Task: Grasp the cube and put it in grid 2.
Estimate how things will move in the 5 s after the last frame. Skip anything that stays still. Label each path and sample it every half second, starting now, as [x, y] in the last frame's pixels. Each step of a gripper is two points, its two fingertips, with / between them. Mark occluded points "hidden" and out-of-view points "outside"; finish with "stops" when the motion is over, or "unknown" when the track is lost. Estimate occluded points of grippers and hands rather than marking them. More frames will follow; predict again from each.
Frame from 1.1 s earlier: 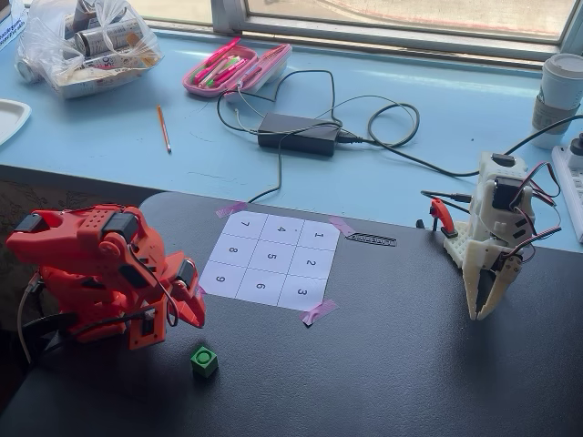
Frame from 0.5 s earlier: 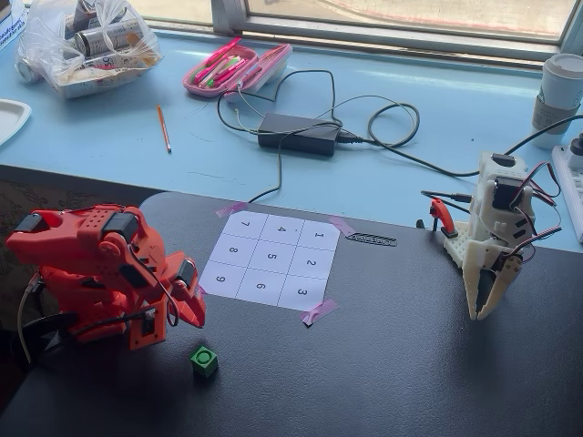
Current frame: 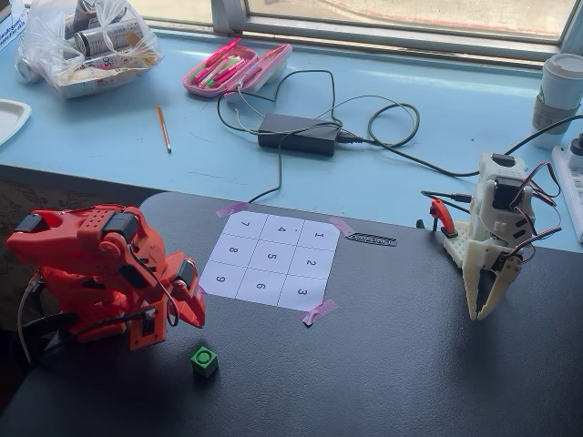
green cube: [204, 361] [204, 361] [204, 361] [204, 361] [208, 361] [226, 359] [245, 356] [256, 355] [256, 355] [251, 356] [243, 354]
left red gripper: [203, 327]/[199, 328] [203, 327]/[199, 328] [211, 320]/[199, 322] [222, 327]/[189, 327] [213, 357]/[179, 345] [221, 358]/[186, 347] [230, 360]/[193, 349] [251, 357]/[207, 347] [279, 352]/[225, 346] [275, 354]/[231, 352] [257, 350]/[233, 352]

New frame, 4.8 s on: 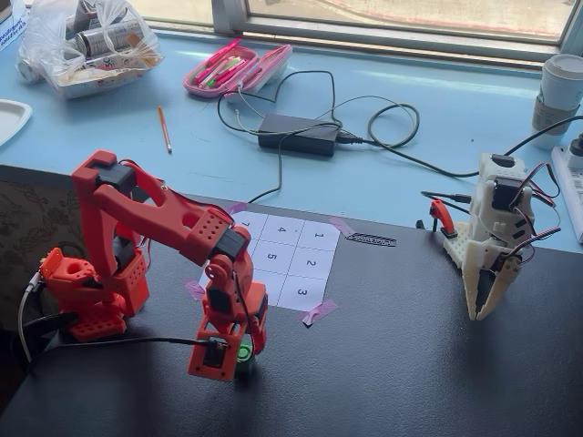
green cube: [243, 357] [243, 349] [243, 344] hidden [302, 251] [300, 257] stops
left red gripper: [257, 353]/[232, 355] [256, 346]/[233, 348] [272, 311]/[250, 314] [304, 255]/[283, 259] [312, 246]/[291, 249] [310, 253]/[289, 256] [315, 251]/[290, 255] [292, 259]/[266, 263] [232, 279]/[217, 282] [189, 309]/[183, 310] [203, 324]/[199, 326]

